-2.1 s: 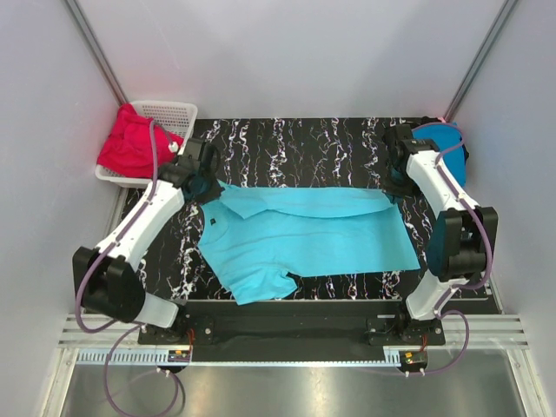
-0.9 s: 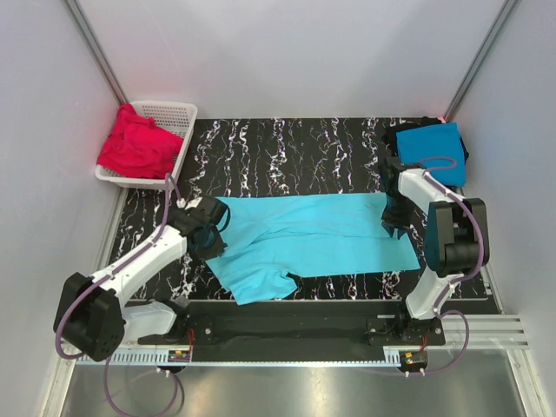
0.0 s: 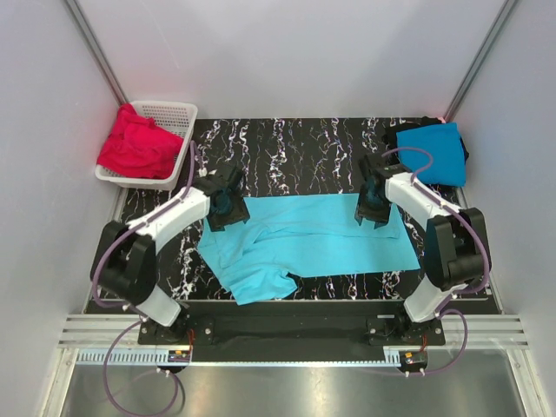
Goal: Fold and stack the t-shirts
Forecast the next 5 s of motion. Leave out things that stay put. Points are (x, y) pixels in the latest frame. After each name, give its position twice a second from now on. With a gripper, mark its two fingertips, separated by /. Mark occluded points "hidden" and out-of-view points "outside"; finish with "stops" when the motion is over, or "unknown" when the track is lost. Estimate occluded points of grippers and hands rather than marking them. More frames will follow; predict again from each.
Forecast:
turquoise t-shirt: (301, 242) (301, 242) (298, 236) (299, 223) (303, 207) stops
robot's left gripper: (224, 228)/(243, 221) (228, 226)/(246, 219) (229, 227)/(246, 220) (228, 201)/(244, 193) (231, 180)/(247, 171) (225, 172)/(242, 163) (203, 179)/(221, 166) (229, 250)/(243, 238) (244, 262)/(256, 250) (257, 257)/(257, 257) (252, 244)/(262, 237)
robot's right gripper: (362, 223)/(375, 226) (357, 225)/(371, 228) (349, 223)/(367, 226) (350, 207)/(368, 209) (359, 194)/(377, 196) (362, 186)/(381, 188) (371, 174)/(392, 178) (370, 213)/(389, 218) (369, 212)/(387, 217) (369, 213)/(387, 218) (365, 218)/(382, 221)

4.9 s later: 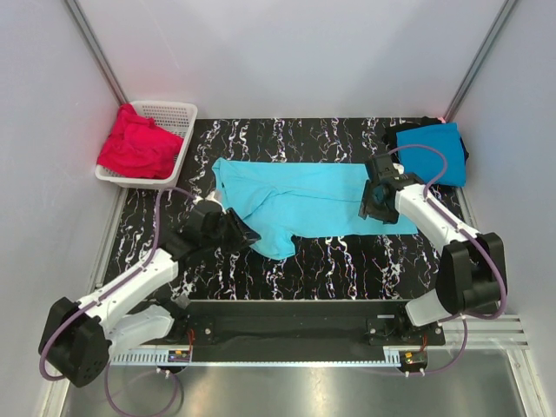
robot's left gripper: (254, 241)/(260, 237) (243, 267)/(256, 259) (236, 277)/(248, 269) (262, 263)/(269, 257) (251, 263)/(257, 260) (243, 271)/(254, 264) (248, 268)/(258, 262) (251, 270)/(256, 267) (254, 269)/(260, 266) (258, 269)/(258, 269) (251, 261)/(251, 261)
robot's right gripper: (366, 217)/(383, 221) (364, 218)/(381, 222) (364, 219)/(380, 222) (366, 218)/(383, 221) (367, 218)/(383, 221) (368, 218)/(385, 221) (370, 218)/(386, 221) (370, 218)/(387, 221) (370, 218)/(387, 221) (370, 218)/(387, 221) (387, 219)/(405, 225)

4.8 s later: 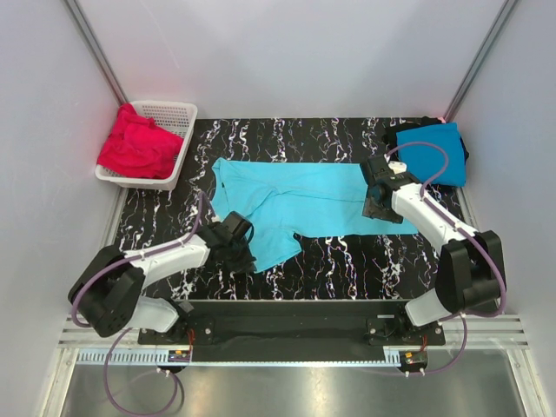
turquoise t-shirt: (304, 205) (304, 205) (302, 207) (301, 208) (301, 208) (301, 208) (301, 208) (301, 208) (300, 203) (300, 197) (300, 189)
robot's left gripper: (255, 268)/(255, 268) (247, 260)/(247, 260) (230, 258)/(230, 258) (227, 259)/(227, 259) (228, 259)/(228, 259) (229, 258)/(229, 258) (229, 258)/(229, 258) (229, 257)/(229, 257) (231, 236)/(231, 236) (228, 209)/(228, 209) (227, 170)/(227, 170)
robot's right gripper: (375, 217)/(393, 220) (397, 223)/(414, 230) (399, 228)/(414, 237) (401, 237)/(411, 243) (403, 239)/(411, 244) (406, 238)/(415, 244) (408, 238)/(408, 238) (409, 237)/(409, 237) (414, 215)/(414, 215) (409, 204)/(409, 204) (403, 181)/(403, 181)

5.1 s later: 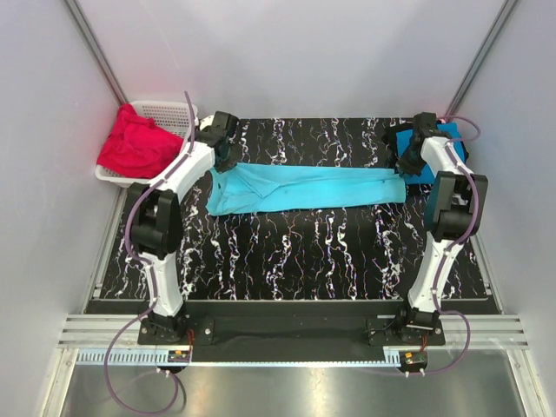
turquoise t-shirt: (301, 188) (301, 187) (301, 187) (300, 188) (300, 199) (300, 220) (298, 223) stops
robot's left gripper: (229, 168)/(229, 168) (217, 176)/(234, 167) (226, 191)/(241, 183) (232, 212)/(245, 207) (225, 225)/(238, 220) (216, 248)/(229, 242) (216, 218)/(232, 211) (240, 232)/(254, 227) (259, 236)/(263, 234) (260, 228)/(260, 228) (261, 192)/(261, 192)
robot's right gripper: (402, 175)/(402, 175) (391, 170)/(397, 172) (363, 187)/(368, 188) (369, 199)/(373, 201) (372, 211)/(375, 212) (377, 237)/(379, 238) (381, 203)/(384, 205) (374, 213)/(377, 214) (375, 216)/(378, 217) stops

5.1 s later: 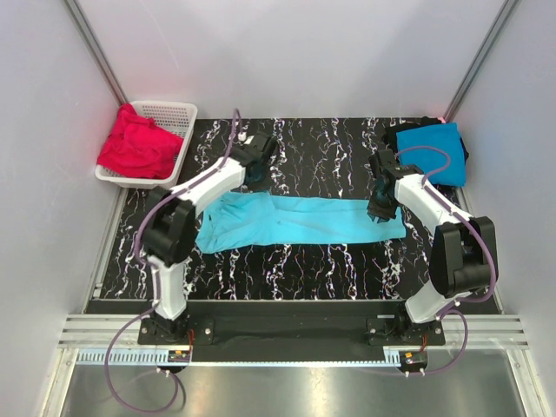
turquoise t-shirt: (295, 222) (295, 222) (295, 222) (297, 221) (300, 219) (301, 217) (293, 219) (283, 222) stops
robot's left gripper: (265, 190)/(265, 190) (256, 200)/(267, 199) (246, 195)/(261, 193) (243, 221)/(257, 217) (240, 234)/(254, 230) (252, 206)/(266, 203) (245, 182)/(260, 177) (234, 185)/(250, 182) (230, 180)/(245, 174) (259, 220)/(272, 215) (288, 245)/(300, 242)
robot's right gripper: (375, 220)/(377, 220) (376, 220)/(378, 220) (377, 220)/(385, 222) (366, 206)/(375, 208) (362, 214)/(371, 216) (353, 234)/(362, 235) (307, 265)/(316, 264) (310, 249)/(319, 249) (311, 209)/(322, 210) (293, 169)/(302, 169) (270, 176)/(277, 177)

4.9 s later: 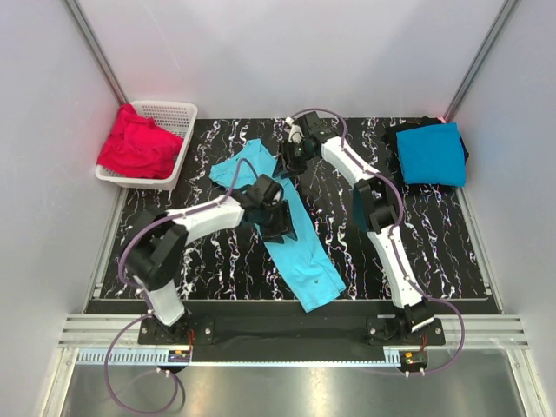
turquoise t-shirt: (283, 222) (283, 222) (284, 222) (287, 221) (288, 216) stops
robot's left gripper: (284, 241)/(296, 238) (296, 247)/(308, 245) (296, 250)/(308, 248) (293, 256)/(305, 255) (283, 257)/(296, 255) (271, 265)/(284, 263) (267, 253)/(282, 251) (252, 182)/(265, 176) (266, 171)/(277, 167) (256, 155)/(268, 150) (256, 163)/(269, 158)
robot's right gripper: (273, 176)/(280, 177) (260, 176)/(264, 178) (265, 195)/(271, 198) (271, 192)/(278, 194) (286, 183)/(293, 186) (291, 181)/(296, 183) (284, 157)/(293, 160) (300, 182)/(311, 183) (308, 182)/(319, 182) (293, 205)/(304, 203) (290, 211)/(300, 209)

